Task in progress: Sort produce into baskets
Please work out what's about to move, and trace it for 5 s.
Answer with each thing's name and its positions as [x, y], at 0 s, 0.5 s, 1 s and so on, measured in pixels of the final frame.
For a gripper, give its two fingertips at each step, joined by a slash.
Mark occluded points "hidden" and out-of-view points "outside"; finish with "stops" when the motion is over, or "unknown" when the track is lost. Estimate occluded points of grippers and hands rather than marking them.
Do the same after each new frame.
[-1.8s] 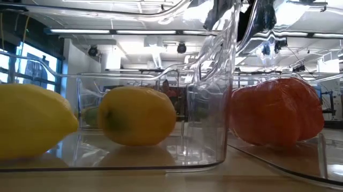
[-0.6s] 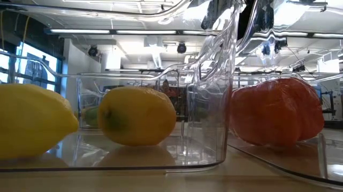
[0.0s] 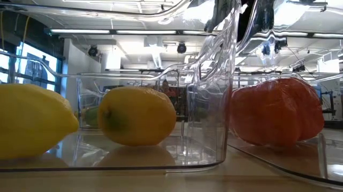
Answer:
yellow lemon: [23, 122] [23, 122] [23, 122] [23, 122] [19, 121] [15, 121] [10, 121] stops
golden lemon with green patch: [137, 116] [137, 116] [137, 116] [137, 116] [142, 116] [148, 116] [154, 116] stops
robot's left gripper: outside outside outside outside [123, 35]/[132, 0] [138, 20]/outside outside [97, 32]/[109, 12] [102, 70]/[120, 63] [100, 88]/[117, 87] [94, 101]/[111, 101]
robot's right gripper: [209, 30]/[225, 45] [210, 30]/[225, 45] [213, 24]/[227, 42] outside/[233, 11] outside/[238, 12] outside/[239, 12] outside/[230, 5] outside/[208, 10] [196, 42]/[211, 52] [199, 50]/[210, 61] [195, 46]/[207, 58]

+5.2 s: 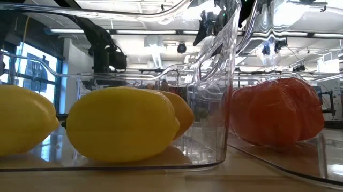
orange-yellow lemon: hidden hidden hidden hidden hidden hidden hidden [122, 28] [105, 25] [88, 22] [80, 59]
robot's left gripper: [94, 104]/[110, 104] [91, 108]/[105, 109] [89, 110]/[100, 112] [92, 112]/[101, 114] [89, 115]/[97, 118] [92, 116]/[98, 118] [95, 77]/[103, 78] [125, 38]/[131, 27] [114, 14]/outside [101, 45]/[104, 8] [118, 44]/outside
robot's right gripper: [195, 46]/[207, 58] [195, 46]/[207, 58] [195, 46]/[207, 58] [194, 45]/[207, 58] [193, 43]/[205, 57] [193, 43]/[205, 57] [193, 44]/[205, 56] [194, 44]/[205, 56] [198, 38]/[207, 56] [201, 4]/[217, 33] outside/[222, 25]

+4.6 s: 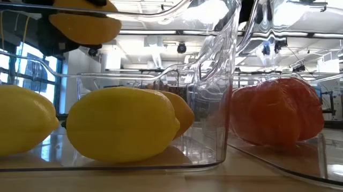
yellow lemon: [10, 121] [5, 118] [1, 116] stops
orange-yellow lemon: [85, 21] [79, 68] [73, 115] stops
robot's left gripper: [103, 47]/[107, 10] [116, 44]/outside [127, 14]/outside [98, 50]/[114, 40] [81, 85]/[101, 81] [75, 106]/[95, 102] [74, 109]/[93, 106] [73, 109]/[93, 106] [76, 110]/[95, 106] [75, 112]/[93, 110] [74, 113]/[87, 111]
robot's right gripper: outside/[219, 30] outside/[221, 26] outside/[213, 25] [180, 15]/[195, 37] [192, 42]/[203, 55] [201, 56]/[211, 68] [200, 56]/[210, 69] [200, 57]/[210, 69] [202, 59]/[211, 70] [205, 61]/[214, 73] [208, 63]/[217, 75]

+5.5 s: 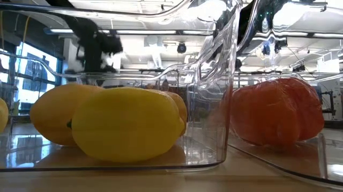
yellow lemon: hidden [150, 10] hidden [85, 1] [86, 4] [43, 74] [16, 116] stops
robot's left gripper: [88, 92]/[94, 90] [148, 25]/[152, 16] outside outside [87, 17]/outside outside outside [112, 24]/outside [99, 58]/[96, 35] [98, 60]/[94, 36] [97, 61]/[94, 38]
robot's right gripper: [209, 63]/[217, 75] [201, 57]/[209, 68] [200, 17]/[199, 39] outside/[214, 11] outside outside outside outside outside outside outside/[269, 21]

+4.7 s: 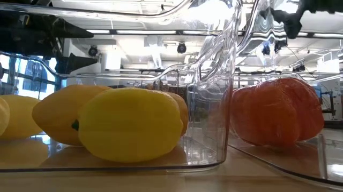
robot's left gripper: [97, 61]/[94, 38] [97, 61]/[94, 38] [97, 63]/[95, 40] [97, 63]/[95, 40] [97, 63]/[95, 40] [97, 63]/[95, 40] [93, 54]/[87, 31] [93, 56]/[82, 38] stops
robot's right gripper: outside/[259, 11] outside/[270, 30] [290, 31]/[268, 54] [290, 33]/[266, 50] stops

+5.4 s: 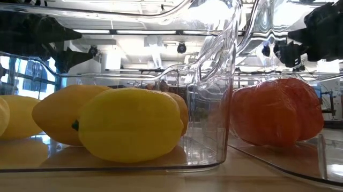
robot's right gripper: [286, 34]/[265, 51] [281, 41]/[264, 51] stops

